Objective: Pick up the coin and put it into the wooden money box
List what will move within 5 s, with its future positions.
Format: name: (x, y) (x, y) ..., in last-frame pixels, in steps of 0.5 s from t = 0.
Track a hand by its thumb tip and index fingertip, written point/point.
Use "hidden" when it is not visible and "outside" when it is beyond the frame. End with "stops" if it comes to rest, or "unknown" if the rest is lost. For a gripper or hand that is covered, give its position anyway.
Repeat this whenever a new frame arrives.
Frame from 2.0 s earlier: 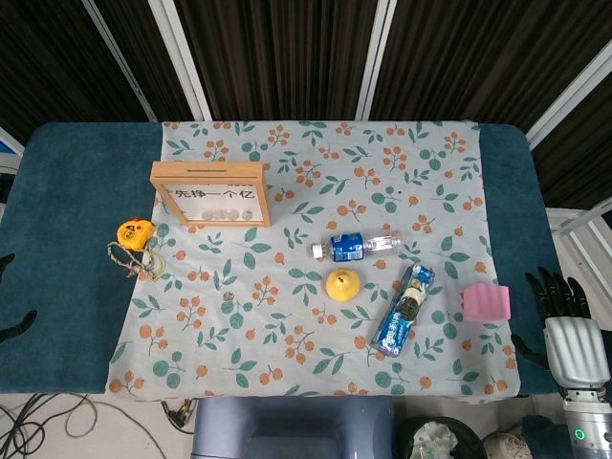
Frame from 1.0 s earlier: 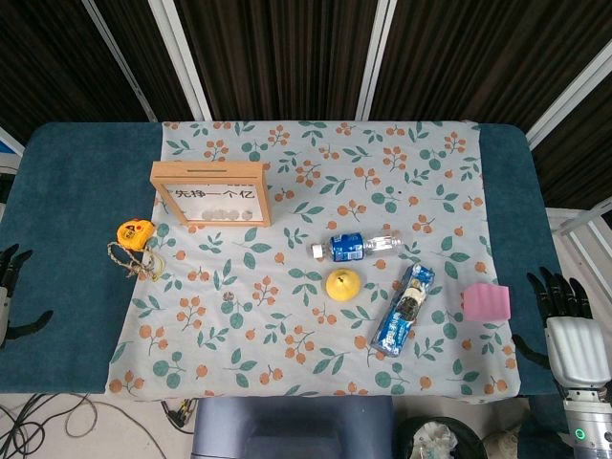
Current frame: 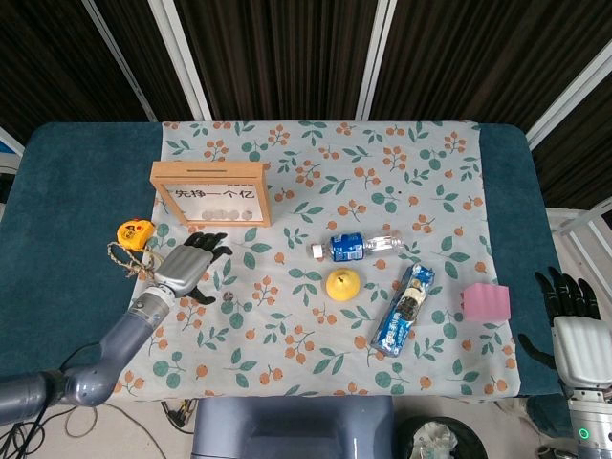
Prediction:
left robot hand: (214, 299)/(231, 253) (229, 299)/(241, 265) (225, 297)/(233, 269) (226, 298)/(234, 270) (226, 299)/(234, 272) (225, 299)/(233, 273) (226, 300)/(234, 274) (228, 299)/(234, 277) (229, 298)/(233, 282) (230, 297)/(231, 289) (231, 296)/(232, 292)

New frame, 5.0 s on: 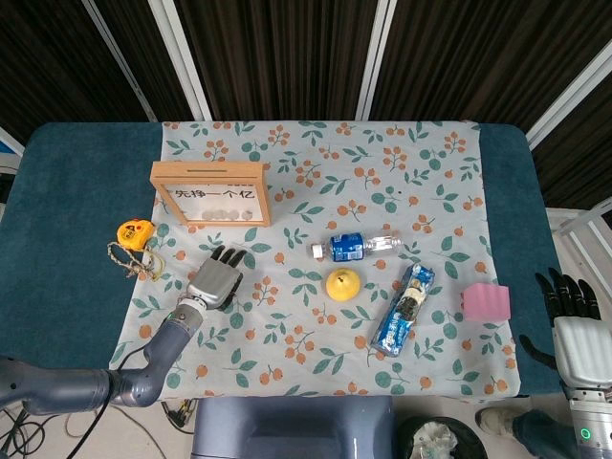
left robot hand: (231, 296)/(232, 292) (234, 294)/(235, 290) (235, 275)/(235, 272) (211, 226)/(211, 221) (200, 168)/(200, 164) (206, 159)/(206, 155) (205, 162)/(205, 157) (203, 164)/(204, 159) (205, 167)/(206, 163) (206, 169)/(207, 164) (208, 172)/(208, 165)
right robot hand: (521, 336)/(535, 273) (520, 337)/(535, 274) (520, 337)/(535, 274) (522, 336)/(538, 274) (526, 335)/(546, 273) (532, 335)/(553, 273) (534, 335)/(556, 273) stops

